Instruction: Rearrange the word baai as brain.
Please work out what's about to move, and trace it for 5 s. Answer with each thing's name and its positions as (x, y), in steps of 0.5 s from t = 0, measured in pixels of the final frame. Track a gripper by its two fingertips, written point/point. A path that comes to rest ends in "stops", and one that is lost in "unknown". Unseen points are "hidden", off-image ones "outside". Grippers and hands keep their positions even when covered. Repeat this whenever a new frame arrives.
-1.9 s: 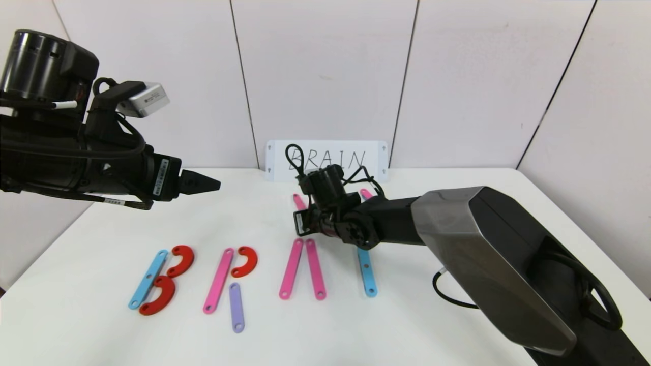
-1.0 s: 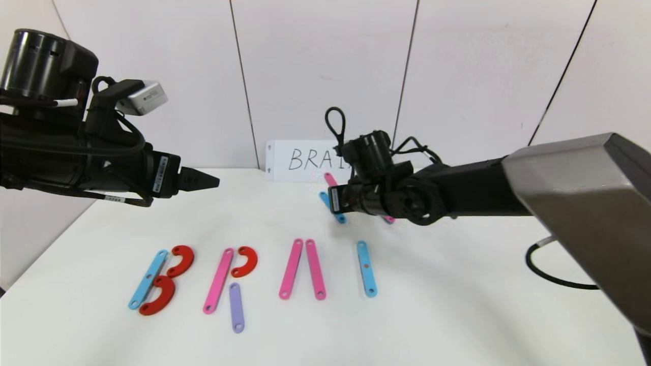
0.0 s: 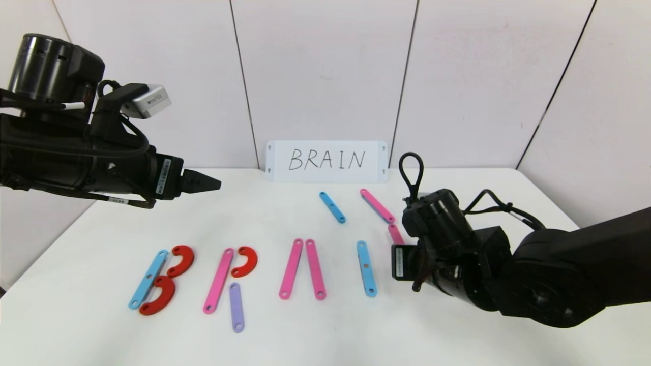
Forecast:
blue plastic bar: (333, 207) (333, 207) (333, 207) (333, 207) (333, 207) (333, 207) (333, 207) (333, 207) (333, 207) (333, 207) (346, 205)
robot's right gripper: (406, 254)/(413, 254) (406, 263)/(413, 264) (406, 269)/(414, 269) (394, 268)/(429, 268) (374, 230)/(420, 227) (343, 199)/(384, 191) (322, 203)/(359, 194) (318, 210)/(353, 201) (324, 211)/(346, 205) (334, 209)/(339, 208) (342, 202)/(347, 200)

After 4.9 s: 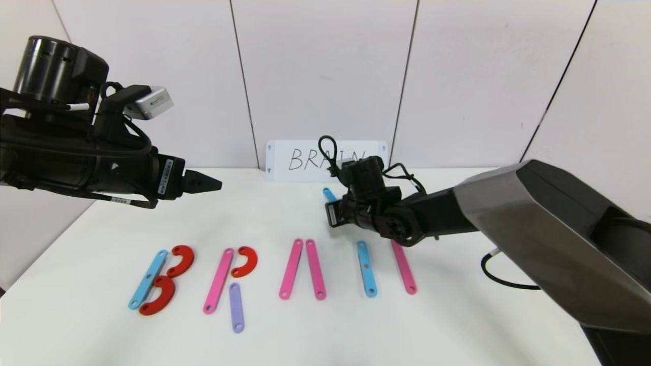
blue plastic bar: (337, 204) (370, 207) (399, 228) (423, 247) (428, 257) stops
robot's right gripper: (338, 204)/(342, 203) (371, 208)/(377, 207) (418, 231)/(424, 229) (428, 250)/(433, 249) (431, 259)/(436, 257) (430, 266)/(435, 264) (432, 263)/(436, 261) (430, 262)/(434, 260) (429, 262)/(437, 258) (421, 263)/(452, 250) (409, 231)/(444, 218)

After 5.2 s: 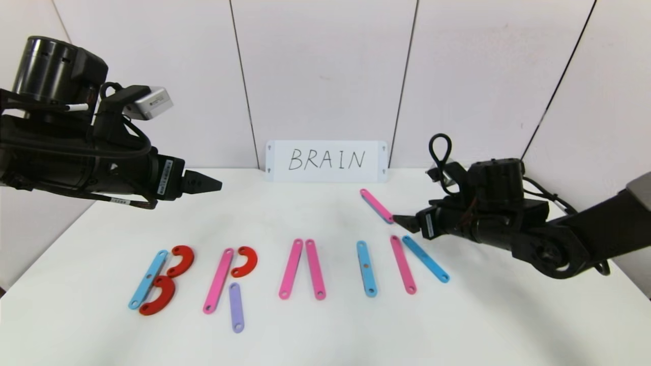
pink plastic bar: (377, 206) (377, 206) (377, 206) (379, 206) (384, 203) (418, 213) (446, 241) (449, 250) stops
robot's right gripper: (401, 218)/(435, 205) (380, 205)/(412, 194) (372, 211)/(401, 200) (380, 209)/(388, 206) (387, 206)/(392, 204) (417, 214)/(423, 213) (445, 240)/(452, 241) (450, 249)/(457, 250) (446, 250)/(452, 250) stops

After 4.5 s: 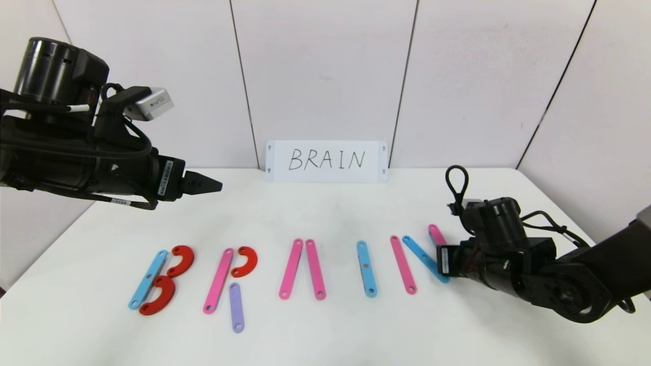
robot's left gripper: (169, 176)/(216, 186) (169, 176)/(216, 186) (169, 176)/(216, 186) (169, 176)/(216, 185) (162, 172)/(210, 182) (135, 181)/(187, 197) (86, 201)/(142, 225) (14, 217)/(84, 242) outside outside outside
robot's right gripper: (445, 253)/(452, 253) (443, 253)/(456, 253) (430, 246)/(472, 248) (429, 236)/(474, 237) (437, 215)/(485, 212) (484, 216)/(538, 209) (548, 238)/(609, 229) (593, 238)/outside outside outside outside

